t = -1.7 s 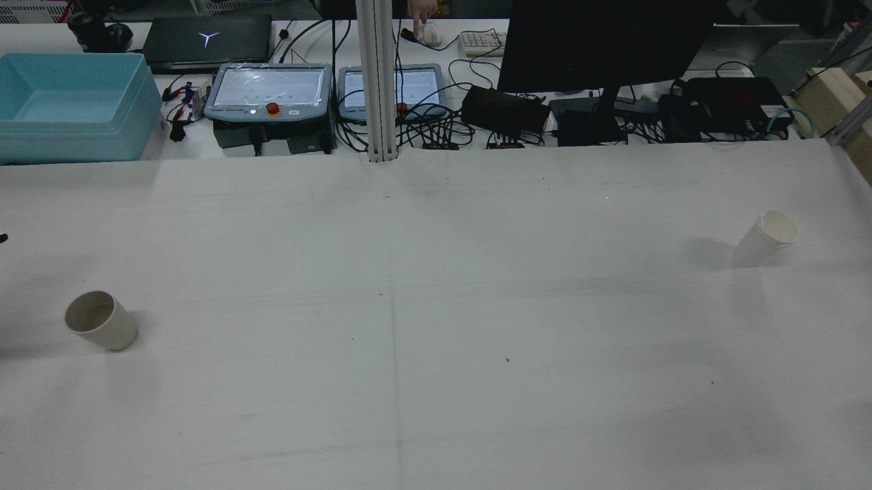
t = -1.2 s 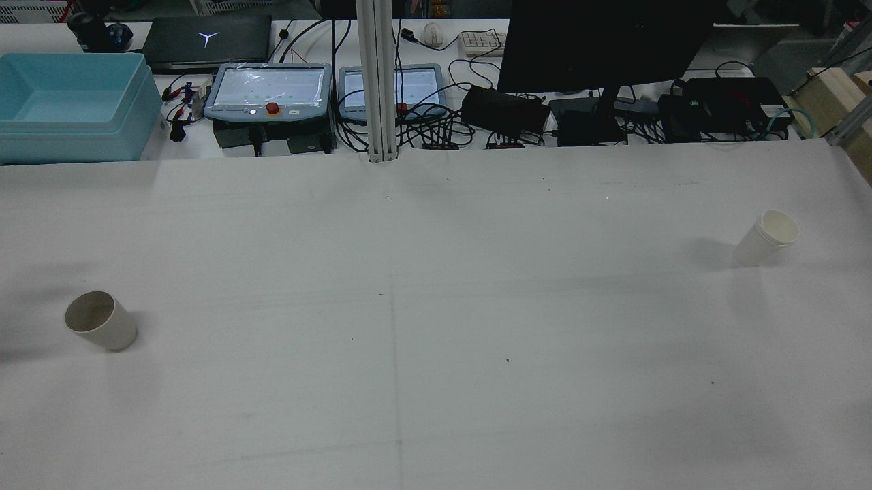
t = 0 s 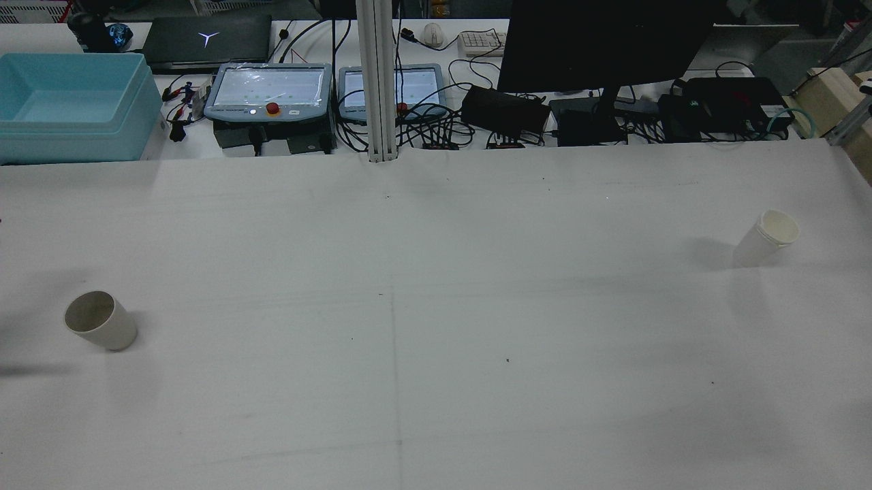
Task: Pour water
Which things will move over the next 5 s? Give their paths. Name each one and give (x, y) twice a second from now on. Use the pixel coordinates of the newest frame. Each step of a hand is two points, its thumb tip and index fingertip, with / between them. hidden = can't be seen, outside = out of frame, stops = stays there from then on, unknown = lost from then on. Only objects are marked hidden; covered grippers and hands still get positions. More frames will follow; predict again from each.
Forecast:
left robot hand: outside outside (57, 364)/(62, 241) (75, 363)/(83, 244) (85, 361)/(95, 244) (90, 363)/(100, 249) (94, 362)/(103, 249) (103, 361)/(110, 250) (114, 363)/(128, 259) (118, 357)/(139, 257) (126, 349)/(146, 251)

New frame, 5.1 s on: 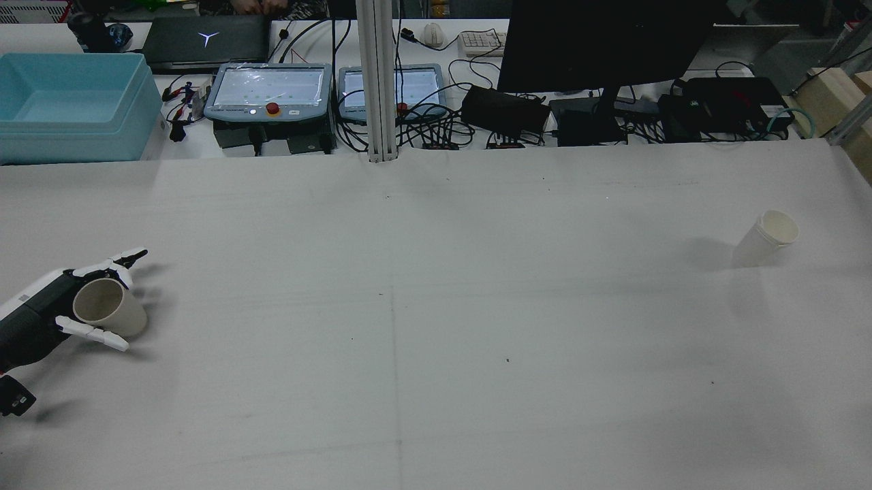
beige paper cup: (109, 308) (115, 295) (120, 283) (122, 278) (125, 273) (125, 271) (123, 271) (119, 272) (143, 271) (199, 272) (284, 287)
white paper cup: (766, 238) (766, 238) (766, 238) (766, 238) (766, 238) (766, 238) (768, 238) (775, 239) (802, 198) (835, 117) (785, 60)
left robot hand: (128, 347)/(147, 250) (136, 335)/(156, 239) (143, 324)/(164, 229) (146, 318)/(165, 221) (148, 311)/(167, 213) (146, 310)/(166, 212) (143, 311)/(164, 212) (139, 312)/(160, 212) (163, 312)/(183, 213) (219, 315)/(238, 220) (303, 335)/(321, 244)
right robot hand: outside outside outside outside (822, 263)/(807, 196) (797, 261)/(783, 197) (770, 256)/(759, 203) (762, 249)/(756, 217) (778, 206)/(774, 187) (804, 131)/(797, 115) (752, 86)/(745, 60)

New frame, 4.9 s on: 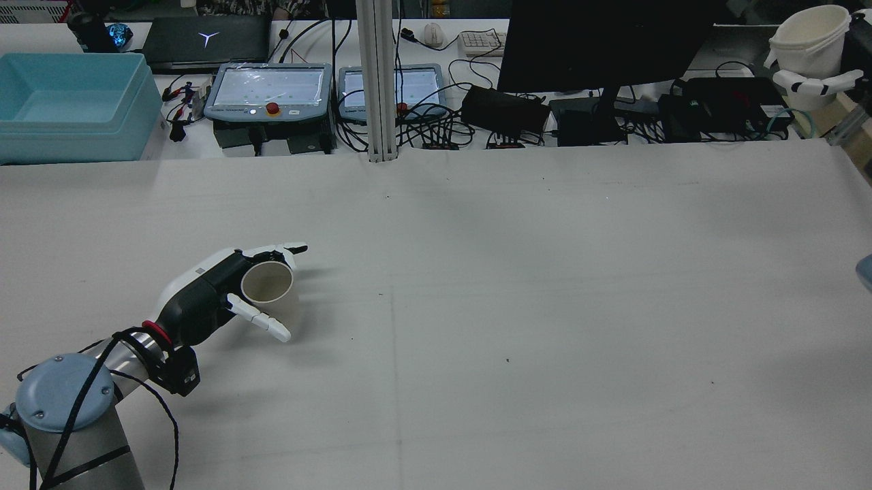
beige paper cup: (270, 291) (324, 274) (379, 257) (407, 243) (409, 230) (411, 218) (369, 211) (305, 213) (266, 218) (225, 233) (165, 251)
white paper cup: (811, 53) (711, 80) (611, 107) (578, 115) (610, 104) (642, 94) (770, 67) hidden hidden (851, 215) (806, 266)
left robot hand: (289, 339)/(308, 248) (343, 323)/(359, 234) (397, 306)/(410, 219) (426, 291)/(436, 205) (429, 278)/(439, 191) (433, 265)/(442, 178) (392, 254)/(402, 166) (326, 253)/(339, 166) (285, 259)/(301, 171) (241, 273)/(261, 185) (178, 290)/(200, 202)
right robot hand: (774, 76)/(767, 57) (688, 113)/(679, 67) (601, 149)/(591, 77) (571, 161)/(562, 77) (595, 147)/(592, 66) (619, 134)/(621, 56) (739, 95)/(735, 40) outside outside (846, 194)/(844, 157) (843, 192)/(849, 116)

